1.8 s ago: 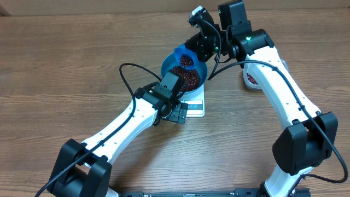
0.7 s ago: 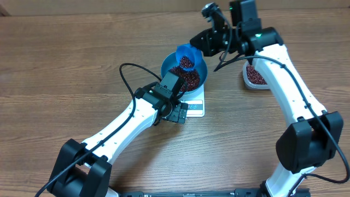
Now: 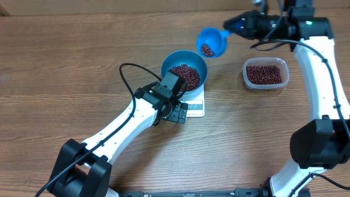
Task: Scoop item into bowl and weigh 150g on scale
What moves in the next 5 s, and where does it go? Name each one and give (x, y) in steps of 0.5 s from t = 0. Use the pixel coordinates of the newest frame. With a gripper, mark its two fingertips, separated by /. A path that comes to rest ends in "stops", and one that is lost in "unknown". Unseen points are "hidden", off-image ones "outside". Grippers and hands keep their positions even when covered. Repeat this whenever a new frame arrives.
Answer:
blue plastic scoop: (217, 39) (254, 57) (266, 61) (273, 66) (273, 70) (272, 72) (272, 71) (272, 70) (272, 70) (274, 70) (277, 70)
robot's right gripper: (226, 26)/(226, 26) (260, 45)/(260, 45) (276, 49)/(276, 49) (274, 56)/(274, 56) (272, 59)/(272, 59) (268, 60)/(273, 61) (260, 58)/(281, 59) (259, 51)/(284, 52) (263, 51)/(285, 53) (275, 58)/(283, 59) (293, 60)/(305, 62)

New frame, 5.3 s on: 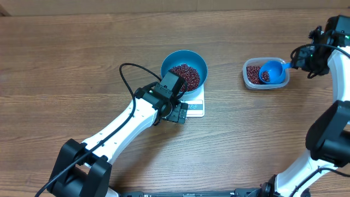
robot's right gripper: (291, 64)/(306, 68) (291, 66)/(311, 71) (293, 69)/(315, 76) (294, 67)/(318, 75) (286, 67)/(310, 78) (285, 67)/(310, 78) (285, 67)/(310, 78) (285, 67)/(310, 78) (285, 67)/(310, 78) (286, 67)/(310, 78) (293, 57)/(321, 67)

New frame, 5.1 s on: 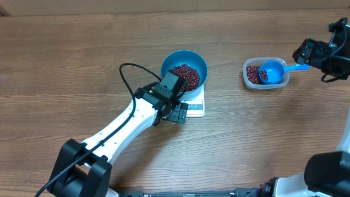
robot's right gripper: (295, 56)/(323, 66) (305, 52)/(337, 62) (303, 52)/(337, 60) (263, 54)/(296, 54) (254, 52)/(284, 52) (229, 92)/(250, 89) (230, 110)/(252, 104) (232, 117)/(255, 109) (237, 118)/(263, 107) stops

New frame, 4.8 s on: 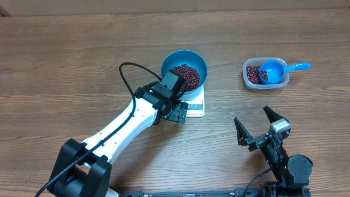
robot's left gripper: (156, 108)/(181, 113) (156, 108)/(181, 113) (156, 108)/(181, 113) (154, 105)/(179, 111) (142, 83)/(170, 87) (125, 76)/(151, 75) (120, 99)/(145, 101) (114, 113)/(139, 113) (104, 116)/(131, 117) (95, 116)/(124, 115) (95, 116)/(124, 115)

